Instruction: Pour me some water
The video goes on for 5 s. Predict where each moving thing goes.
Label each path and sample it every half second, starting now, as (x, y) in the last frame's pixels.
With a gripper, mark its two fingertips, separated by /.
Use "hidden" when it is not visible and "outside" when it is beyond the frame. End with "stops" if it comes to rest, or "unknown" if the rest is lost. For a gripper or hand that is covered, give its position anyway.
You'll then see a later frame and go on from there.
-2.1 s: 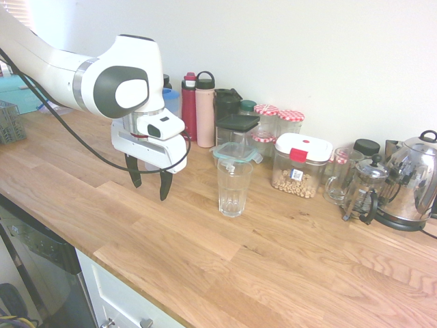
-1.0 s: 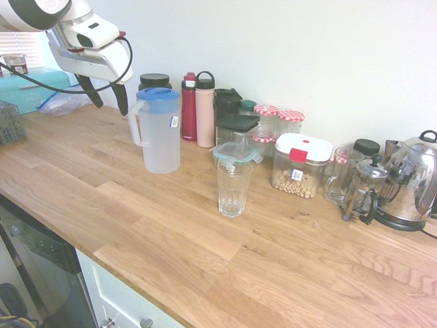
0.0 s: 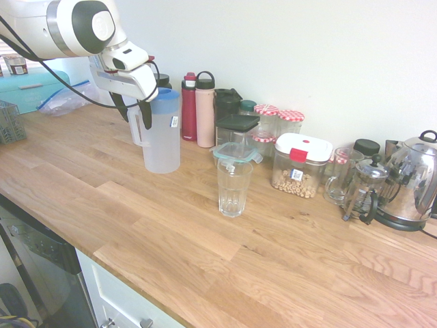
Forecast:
translucent pitcher with blue lid: (158, 130) (157, 129) (156, 129) (153, 124) (147, 99) (178, 81) (212, 89) (226, 104) (229, 105) (256, 106) (283, 106)
gripper: (149, 123)/(129, 117) (144, 122)/(132, 118) (139, 121)/(135, 120) (137, 117)/(136, 117) (122, 81)/(120, 80) (172, 53)/(168, 53) (234, 72)/(230, 72) (238, 83)/(234, 83) (238, 84)/(235, 84) (231, 84)/(227, 84) (276, 43)/(272, 42)

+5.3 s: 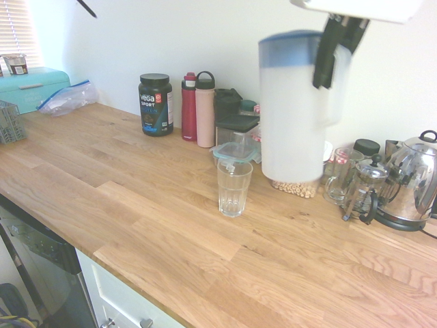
translucent pitcher with blue lid: (298, 106) (334, 149) (300, 189) (295, 189) (289, 189) (301, 176) (305, 171) (293, 139) (281, 108) (248, 77) (202, 46)
gripper: (320, 77)/(316, 77) (362, 115)/(360, 116) (323, 150)/(321, 151) (299, 152)/(297, 153) (299, 155)/(297, 156) (306, 139)/(304, 141) (308, 134)/(307, 136) (305, 127)/(304, 128) (298, 99)/(296, 101) (240, 15)/(238, 16) outside

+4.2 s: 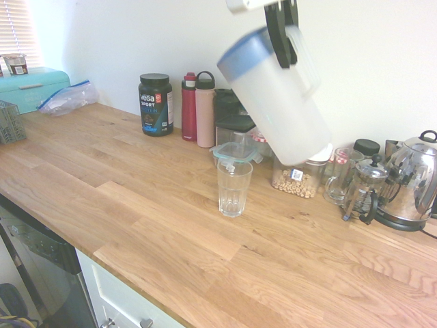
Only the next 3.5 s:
translucent pitcher with blue lid: (276, 95) (229, 65) (183, 34) (167, 68) (154, 107) (144, 120) (144, 127) (143, 132)
gripper: (288, 61)/(285, 62) outside outside (161, 58)/(158, 58) (142, 105)/(139, 105) (134, 108)/(131, 108) (133, 120)/(131, 119) (132, 124)/(130, 124)

